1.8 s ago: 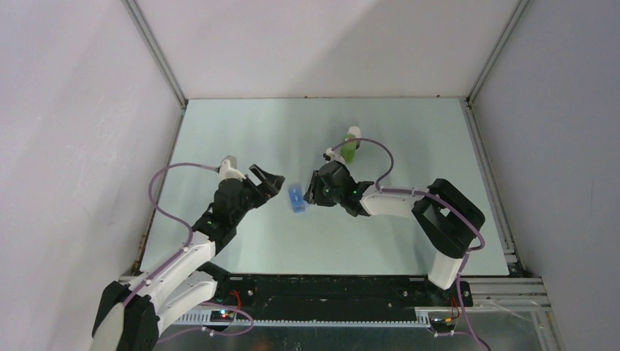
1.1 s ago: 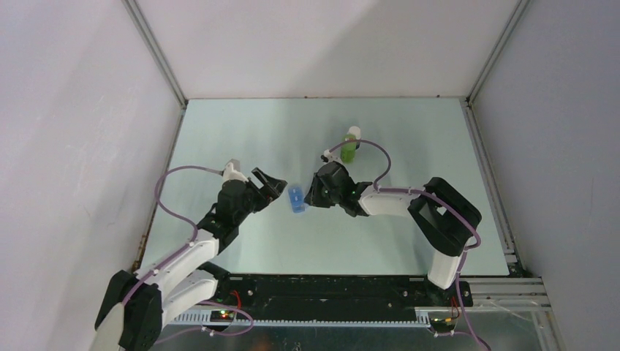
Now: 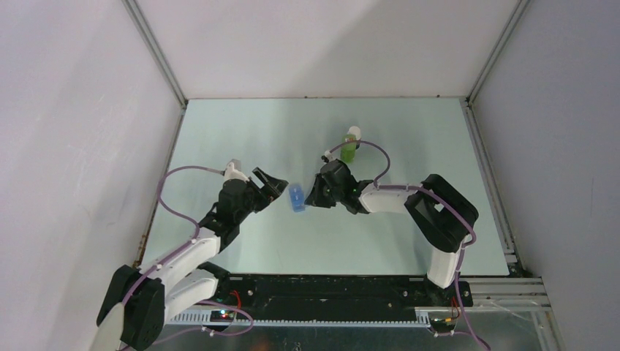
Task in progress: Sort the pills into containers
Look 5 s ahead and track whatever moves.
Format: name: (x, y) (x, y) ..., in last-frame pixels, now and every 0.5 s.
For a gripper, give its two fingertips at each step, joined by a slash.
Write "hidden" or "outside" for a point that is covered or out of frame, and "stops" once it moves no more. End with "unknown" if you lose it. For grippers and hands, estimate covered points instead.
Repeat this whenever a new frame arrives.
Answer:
blue pill organizer: (296, 198) (298, 187) (298, 174) (299, 171) stops
robot's left gripper: (270, 193)/(285, 182) (275, 193)/(289, 182) (283, 182)/(292, 174) (290, 177)/(297, 169) (297, 172)/(300, 167) (298, 170)/(299, 167) stops
robot's right gripper: (307, 201)/(307, 201) (307, 189)/(307, 189) (309, 176)/(309, 176) (311, 173)/(311, 173) (311, 176)/(311, 176) (312, 176)/(312, 177) (314, 172)/(322, 177) (332, 169)/(338, 172) (313, 172)/(321, 175) (303, 178)/(311, 181) (297, 178)/(301, 182)

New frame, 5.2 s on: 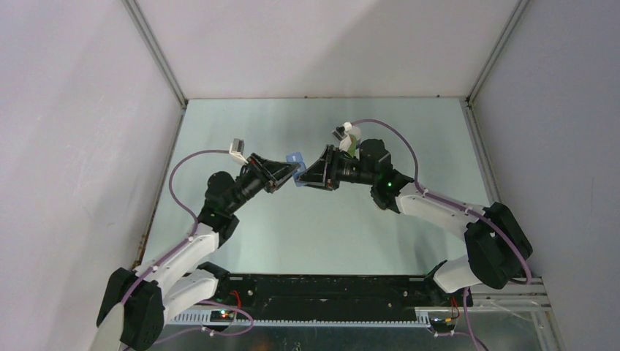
blue pill organizer: (297, 169) (298, 170) (299, 172) (300, 174) (301, 176) (302, 177) (302, 180) stops
robot's right gripper: (296, 179)/(299, 182) (296, 180)/(298, 182) (296, 180)/(298, 182) (301, 185)/(303, 187) (301, 189)/(303, 191) (301, 186)/(302, 188) (302, 183)/(313, 186) (291, 183)/(310, 176) (296, 188)/(308, 182) (297, 186)/(308, 181) (297, 178)/(312, 175)

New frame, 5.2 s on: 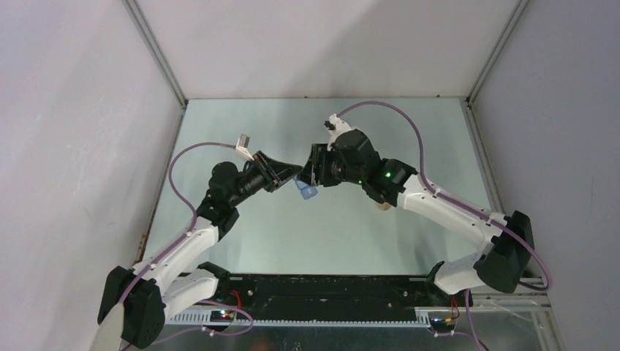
blue pill organizer: (305, 184) (305, 184) (305, 185) (306, 187) (306, 202) (305, 215) stops
robot's left gripper: (299, 169)/(301, 167) (299, 170)/(301, 167) (299, 170)/(301, 168) (297, 173)/(303, 164) (283, 178)/(296, 166) (279, 180)/(292, 168) (277, 180)/(291, 169) (271, 181)/(287, 170) stops
robot's right gripper: (300, 175)/(312, 174) (319, 172)/(323, 172) (313, 175)/(320, 176) (313, 174)/(313, 174) (314, 197)/(314, 197) (309, 207)/(309, 207) (301, 203)/(317, 203) (337, 167)/(359, 173) (336, 140)/(358, 145) (344, 144)/(360, 148) (345, 140)/(362, 144)

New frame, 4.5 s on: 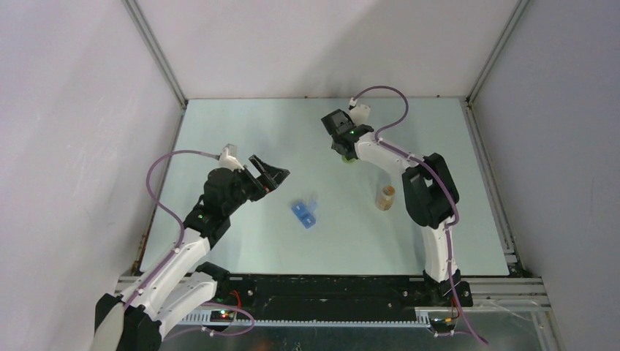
green pill bottle: (350, 148) (350, 148) (348, 152) (344, 160) (337, 178) stops
robot's left gripper: (270, 181)/(287, 171) (270, 181)/(287, 171) (272, 181)/(289, 171) (296, 168)/(315, 168) (325, 167)/(338, 183) (334, 177)/(343, 193) (336, 185)/(341, 195) (337, 186)/(341, 197) (336, 184)/(341, 195) (335, 181)/(341, 191) (335, 179)/(341, 188)
robot's right gripper: (345, 144)/(360, 148) (346, 139)/(362, 143) (344, 142)/(357, 143) (343, 144)/(357, 144) (338, 167)/(349, 164) (337, 173)/(346, 170) (338, 173)/(347, 169) (335, 172)/(349, 168) (336, 165)/(345, 164) stops

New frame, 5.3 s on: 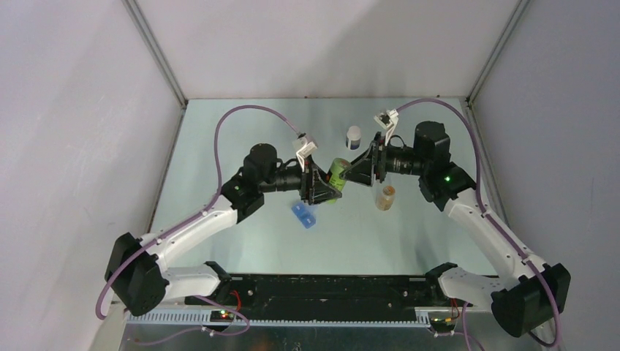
robot's right gripper: (340, 175)/(345, 168) (335, 167)/(348, 157) (330, 164)/(339, 163) (340, 171)/(345, 166) (341, 167)/(353, 157) (336, 160)/(347, 159) (340, 165)/(347, 160) (342, 167)/(354, 155) (334, 162)/(349, 163) (334, 167)/(342, 162) (340, 169)/(355, 156)

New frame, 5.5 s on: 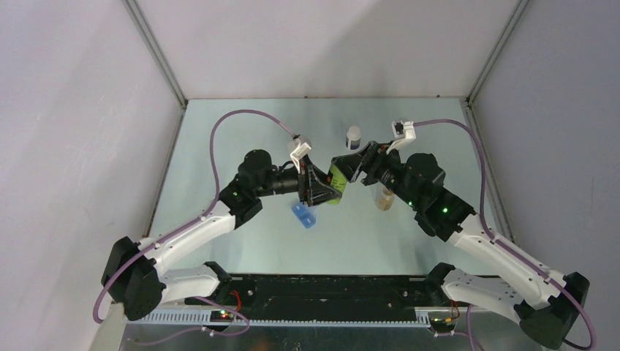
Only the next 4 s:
green pill bottle: (336, 182) (334, 181) (336, 183) (338, 195) (334, 184) (333, 181) (337, 190) (334, 185) (333, 182)
robot's left gripper: (337, 183)/(341, 192) (335, 184)/(341, 193) (335, 186)/(341, 195) (340, 196)/(342, 207) (336, 186)/(340, 197) (334, 184)/(339, 194) (337, 192)/(341, 203) (333, 186)/(338, 196) (332, 184)/(338, 194)
robot's right gripper: (333, 159)/(350, 157) (327, 165)/(346, 162) (333, 167)/(344, 163) (338, 185)/(342, 174) (331, 174)/(346, 163) (330, 163)/(341, 161) (336, 180)/(342, 171) (327, 170)/(347, 161) (330, 164)/(341, 162)

